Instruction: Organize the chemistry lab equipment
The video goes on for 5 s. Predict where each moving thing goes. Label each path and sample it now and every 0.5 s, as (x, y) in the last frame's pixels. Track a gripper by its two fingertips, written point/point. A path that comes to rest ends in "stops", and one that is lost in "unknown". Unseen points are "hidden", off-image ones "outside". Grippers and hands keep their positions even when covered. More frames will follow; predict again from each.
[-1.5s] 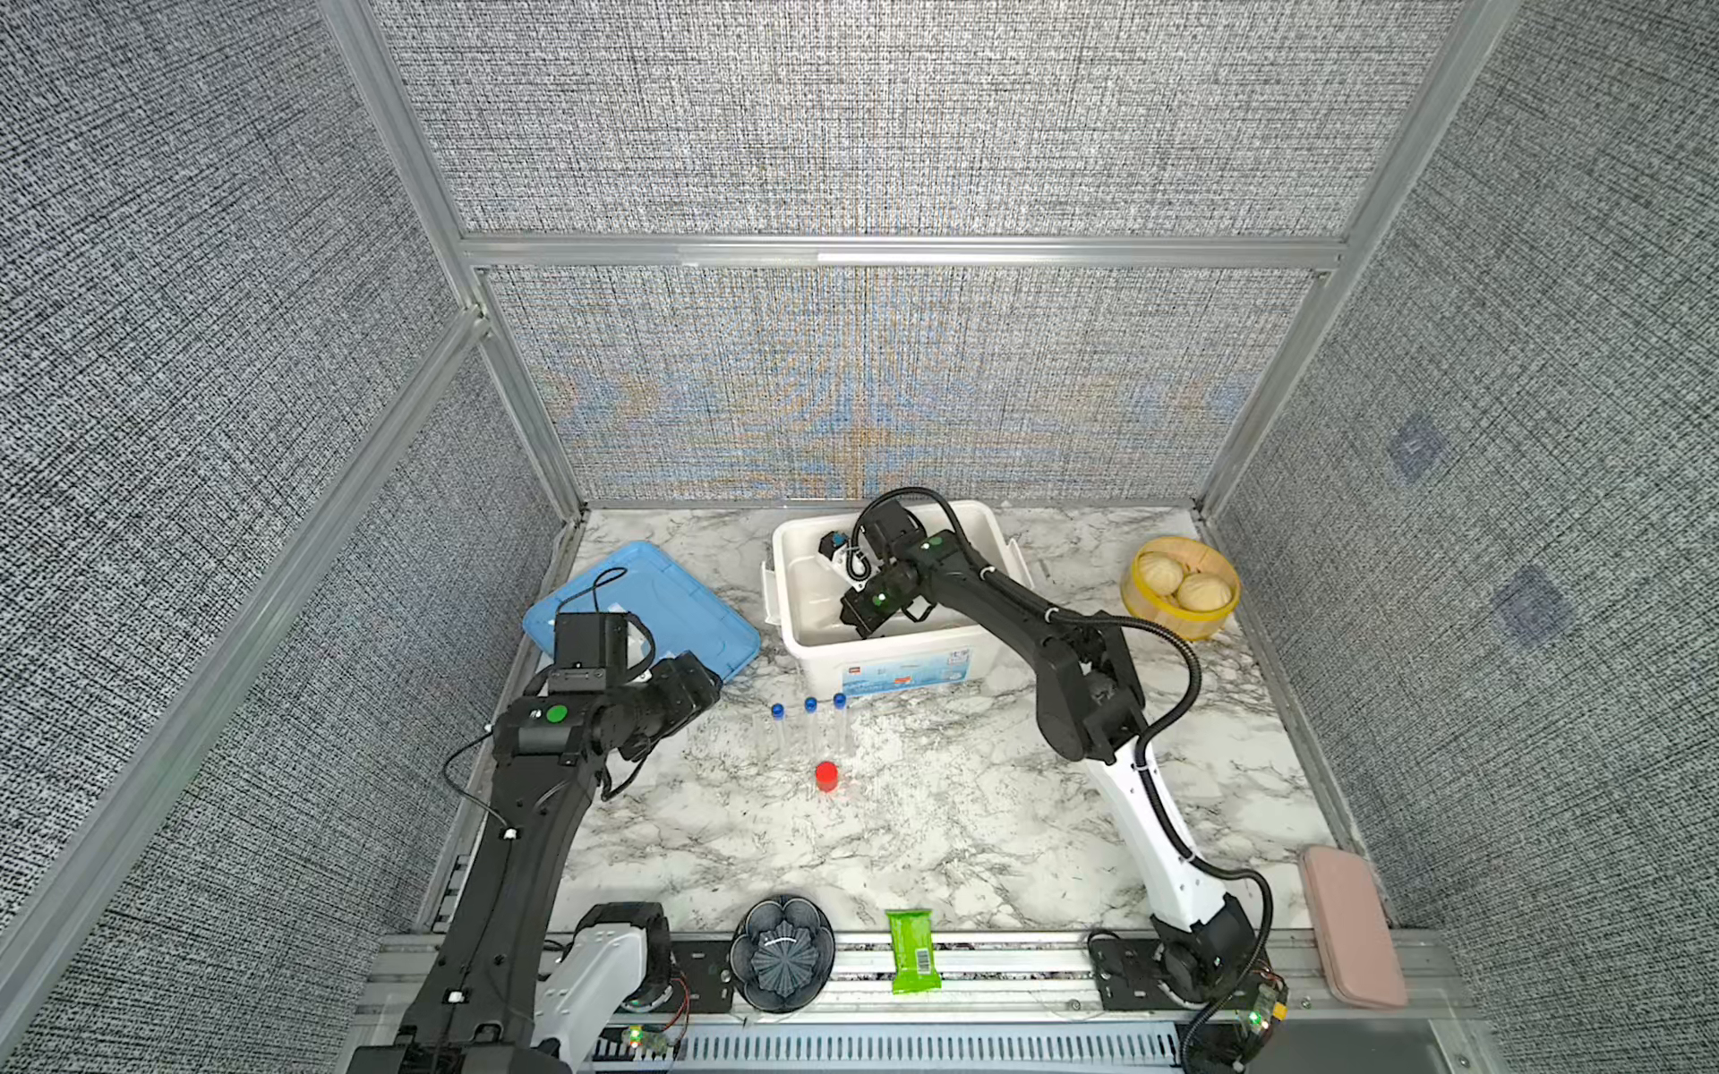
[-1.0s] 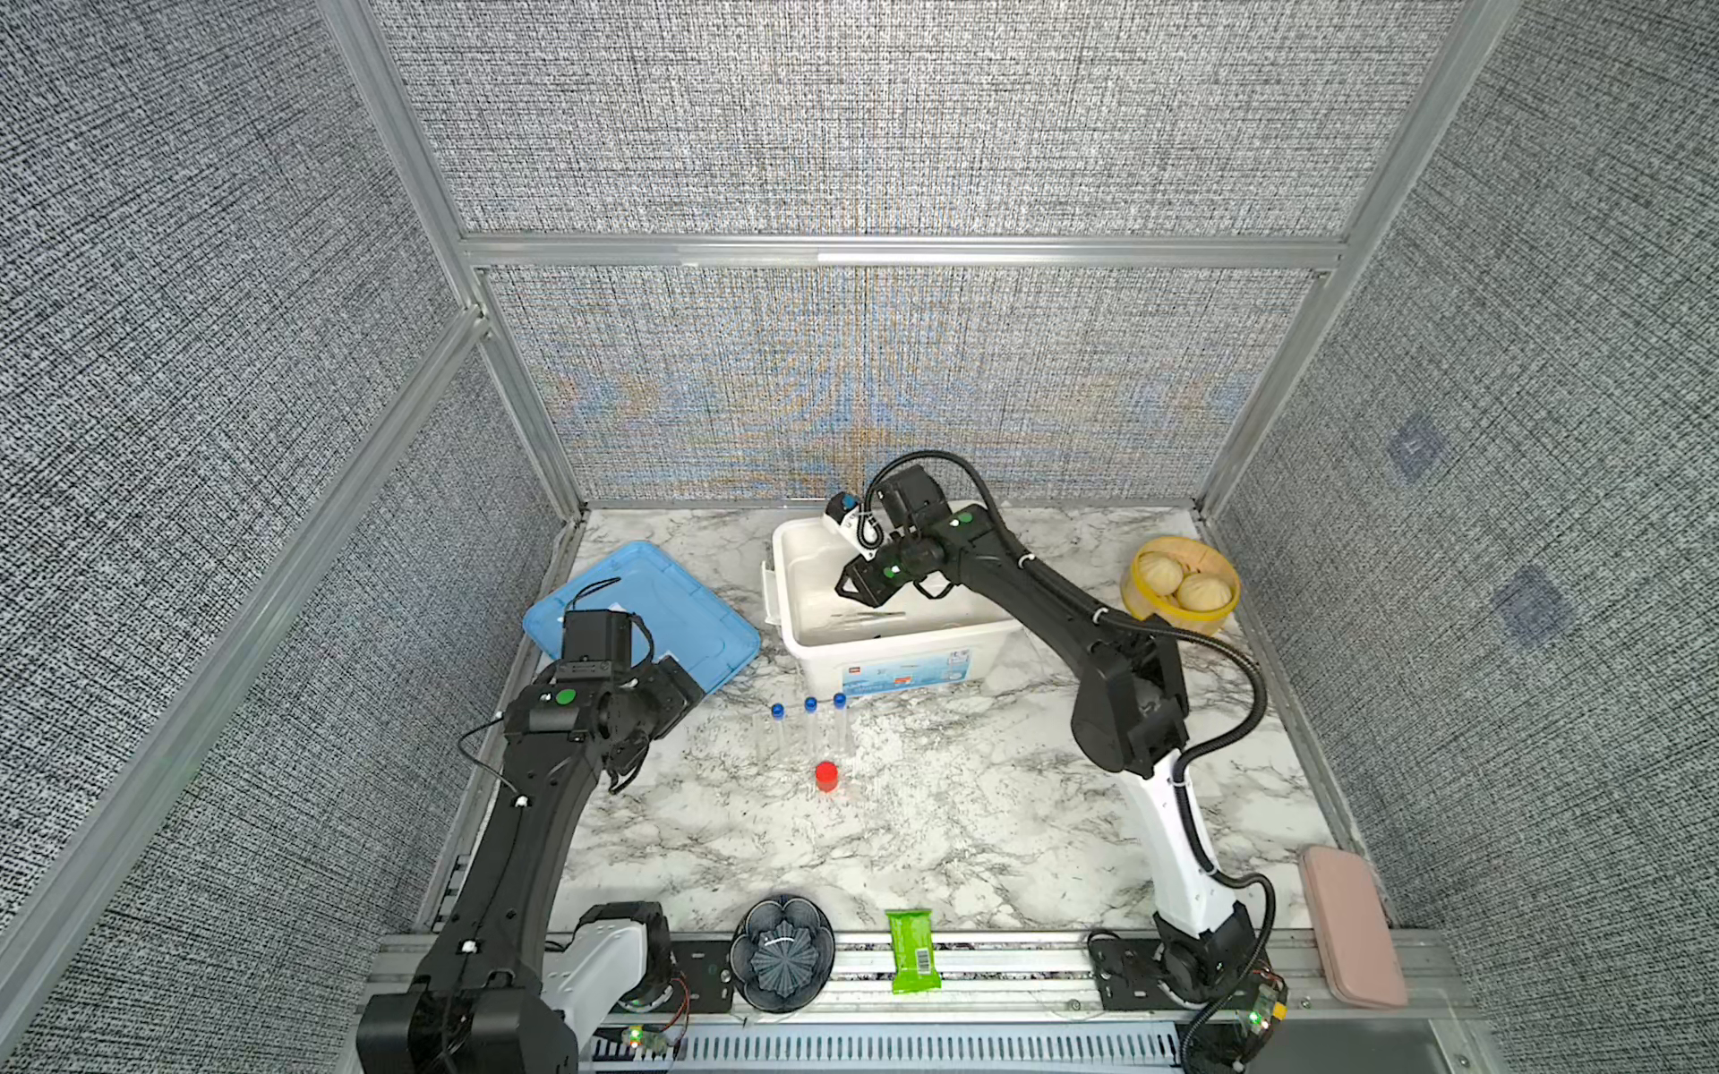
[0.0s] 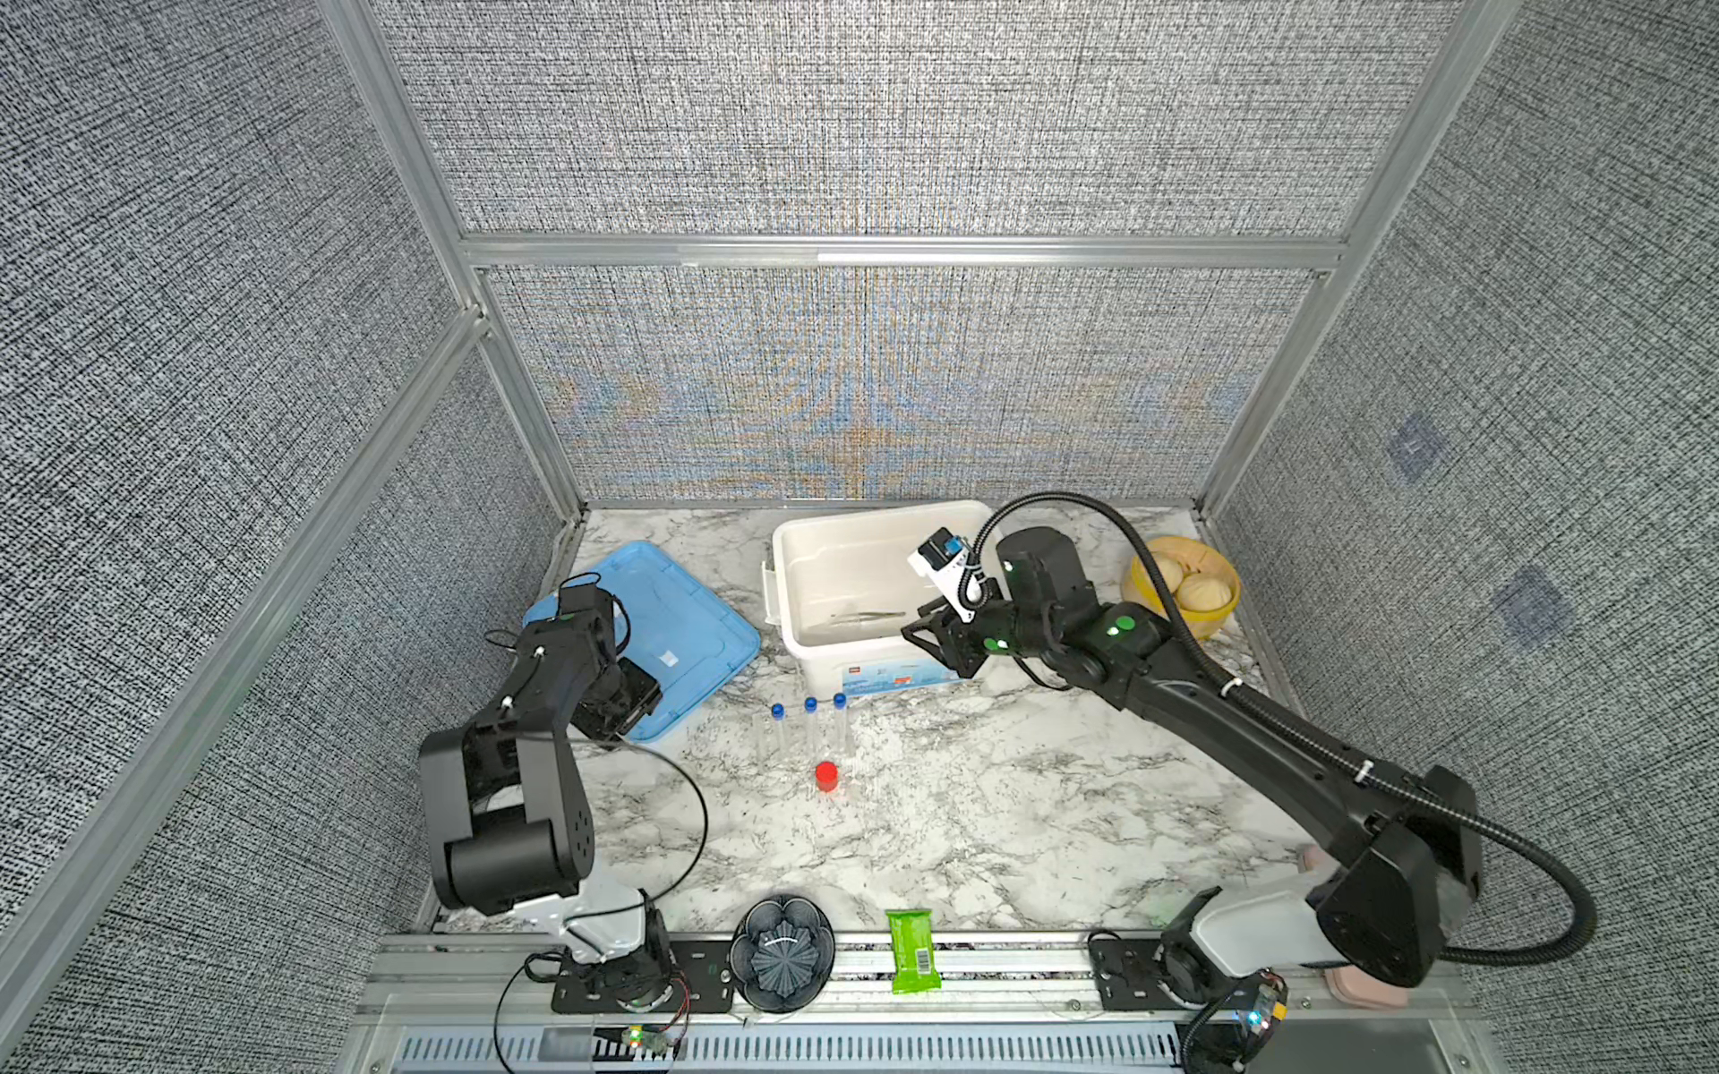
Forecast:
blue plastic lid: (642, 634) (652, 633) (661, 632) (673, 631) (688, 630) (688, 628) (689, 625) (685, 623) (662, 623) (660, 620) (666, 609)
robot's left gripper: (621, 741)/(646, 714) (637, 750)/(652, 734) (640, 738)/(644, 733) (634, 720)/(637, 716) (645, 741)/(646, 739) (632, 748)/(646, 731) (638, 742)/(654, 724) (641, 727)/(657, 709) (650, 719)/(652, 718) (645, 705)/(645, 704) (654, 700)/(654, 699)
robot's right gripper: (903, 632)/(917, 616) (914, 636)/(929, 620) (909, 642)/(924, 626) (847, 692)/(857, 663) (775, 727)/(775, 684) (798, 728)/(799, 681) (801, 736)/(801, 688) (806, 742)/(806, 693) (802, 750)/(800, 700) (723, 796)/(710, 745) (680, 745)/(664, 704)

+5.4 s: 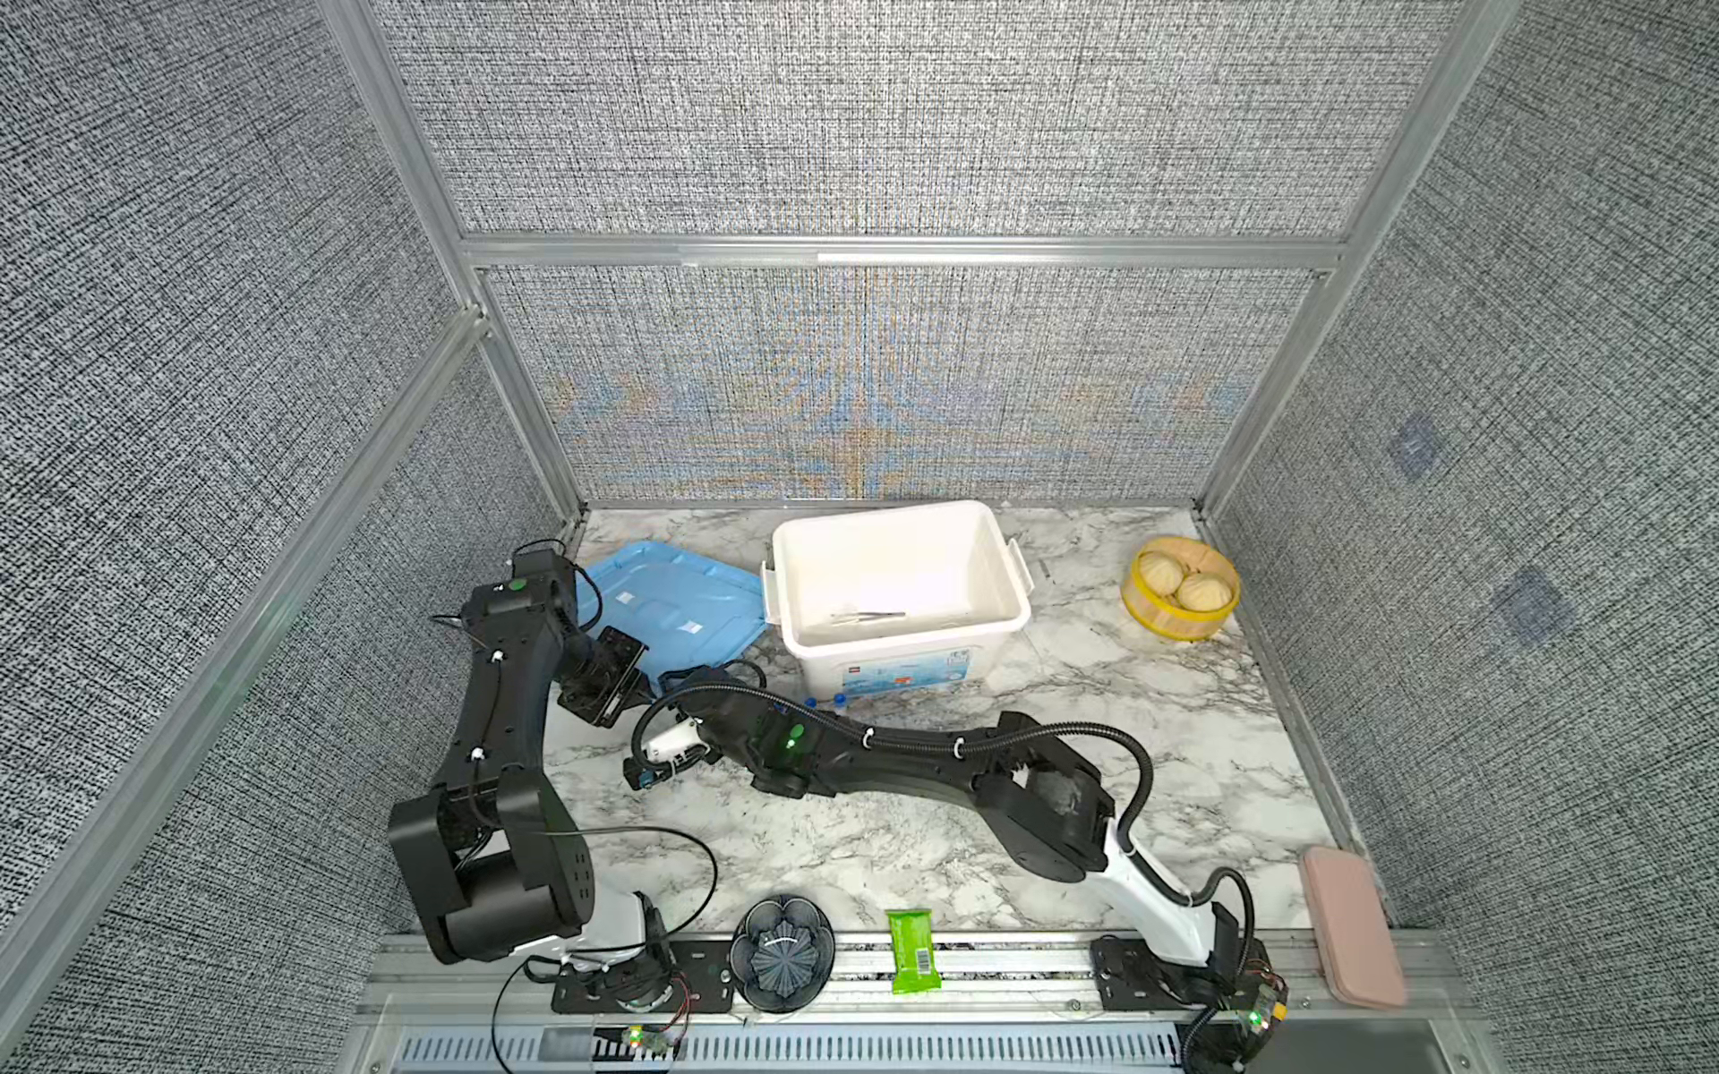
blue plastic lid: (663, 609) (666, 601) (659, 578) (651, 557) (643, 536) (808, 532) (908, 538) (927, 552) stops
robot's left gripper: (651, 699)/(652, 698) (646, 701)/(647, 700) (614, 692)/(634, 657) (504, 665)/(553, 610) (440, 639)/(529, 581) (593, 559)/(652, 534) (719, 533)/(760, 523) (751, 565)/(788, 553) (772, 585)/(803, 574) stops
robot's right gripper: (683, 707)/(667, 676) (667, 667)/(662, 659) (659, 660)/(655, 652) (650, 641)/(649, 631) (713, 585)/(715, 570) (926, 511)/(930, 500) (990, 486)/(991, 486) (1011, 492)/(1011, 497) (1007, 517)/(1011, 527) (1007, 524)/(1017, 534) (995, 526)/(1018, 539)

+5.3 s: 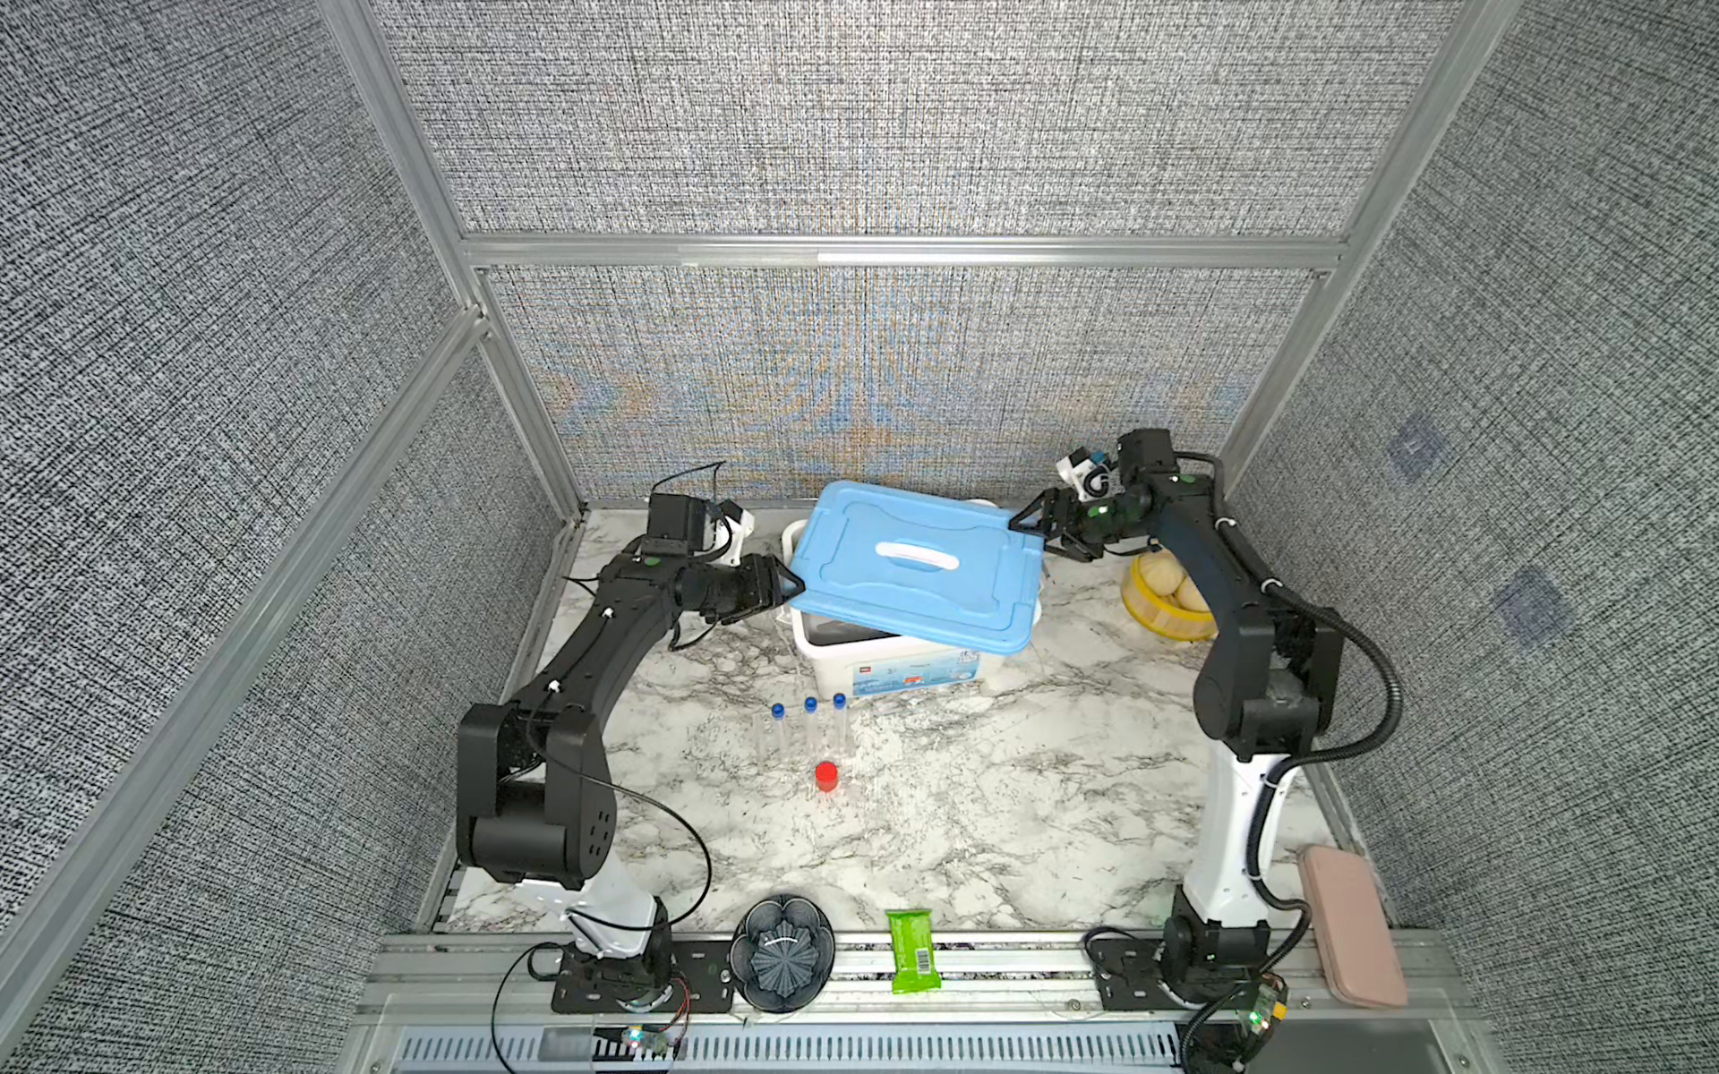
robot's right gripper: (1010, 525)/(1035, 542) (1015, 535)/(1035, 546) (1008, 525)/(1021, 530) (1003, 516)/(1015, 516) (993, 506)/(1005, 508) (991, 502)/(1006, 506) (989, 494)/(1008, 499) (996, 512)/(1025, 519) (989, 548)/(1012, 554) (994, 549)/(1027, 557) (992, 548)/(1025, 571)

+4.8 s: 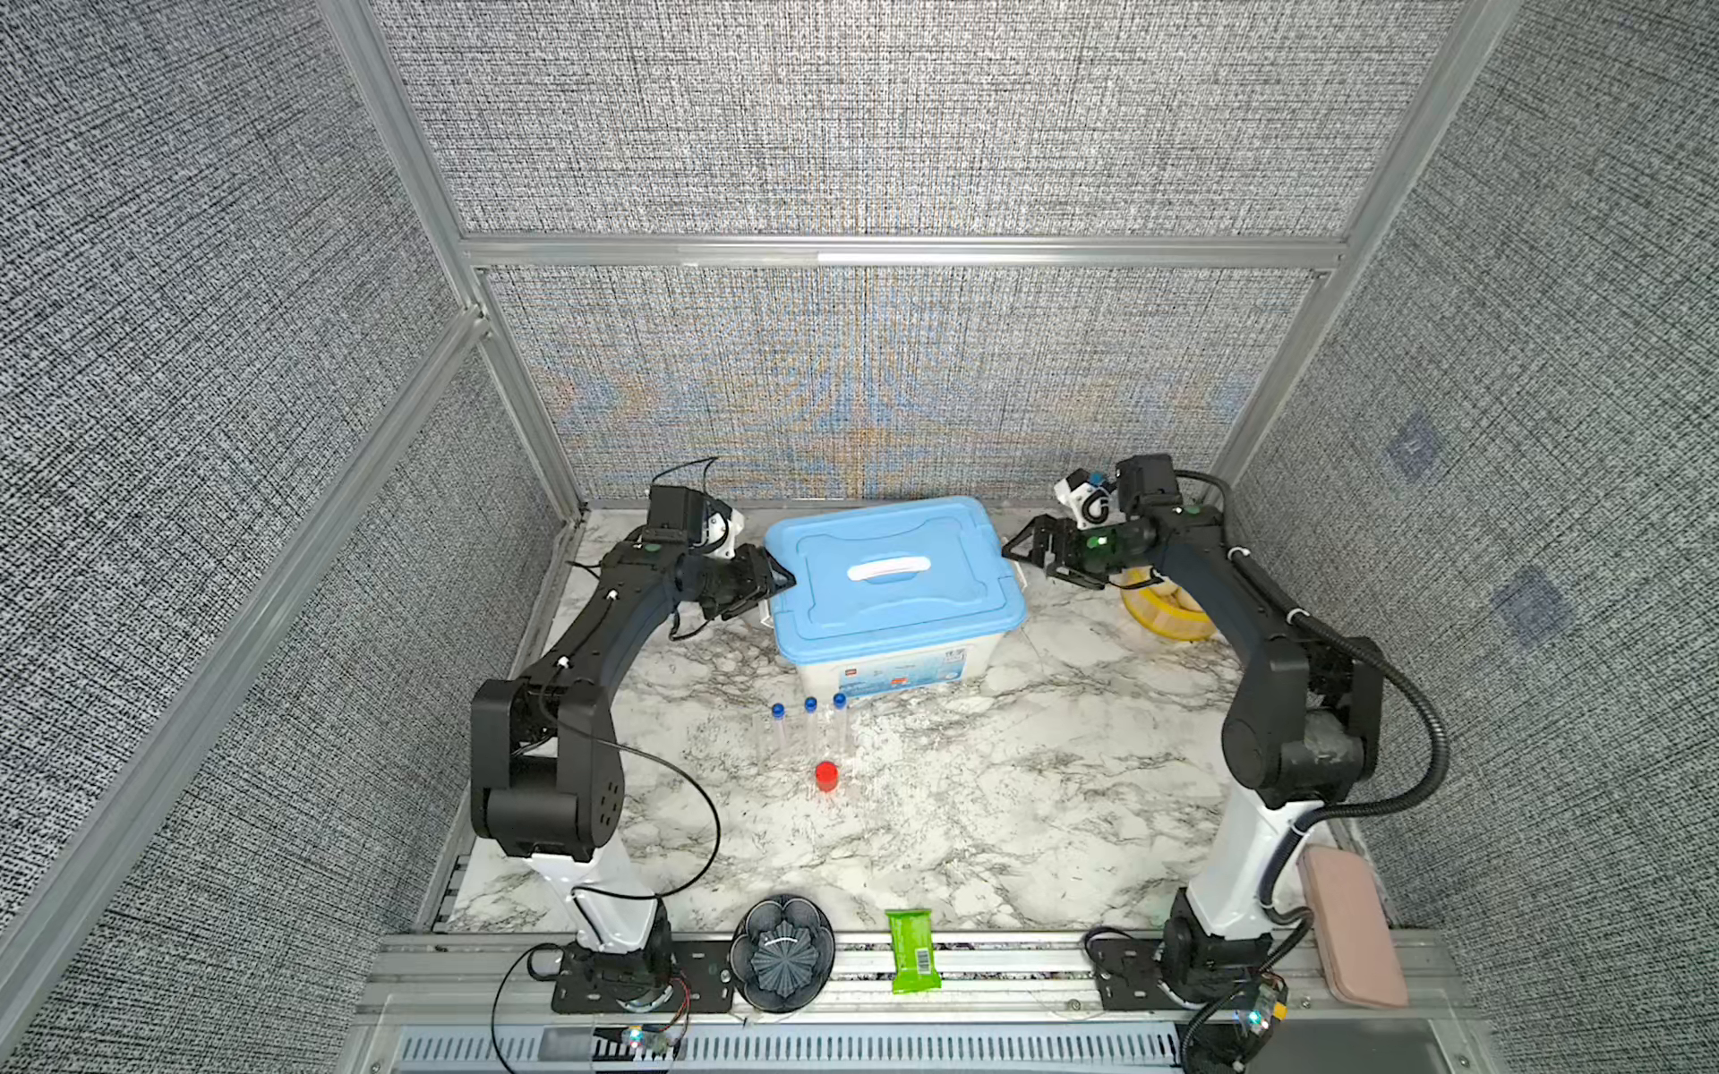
robot's left gripper: (767, 595)/(793, 581) (779, 584)/(793, 577) (775, 580)/(792, 575) (778, 577)/(798, 572) (780, 571)/(809, 563) (774, 566)/(812, 557) (683, 572)/(742, 562) (626, 669)/(696, 660) (642, 653)/(710, 653) (622, 646)/(688, 639) (633, 649)/(698, 645)
robot's right gripper: (1004, 552)/(1045, 569) (991, 547)/(1014, 566) (981, 553)/(1012, 558) (975, 560)/(1004, 560) (973, 555)/(1005, 551) (998, 559)/(1038, 556) (1074, 581)/(1138, 585) (1098, 686)/(1167, 688) (1073, 672)/(1137, 667) (1072, 647)/(1135, 642) (1074, 650)/(1137, 647)

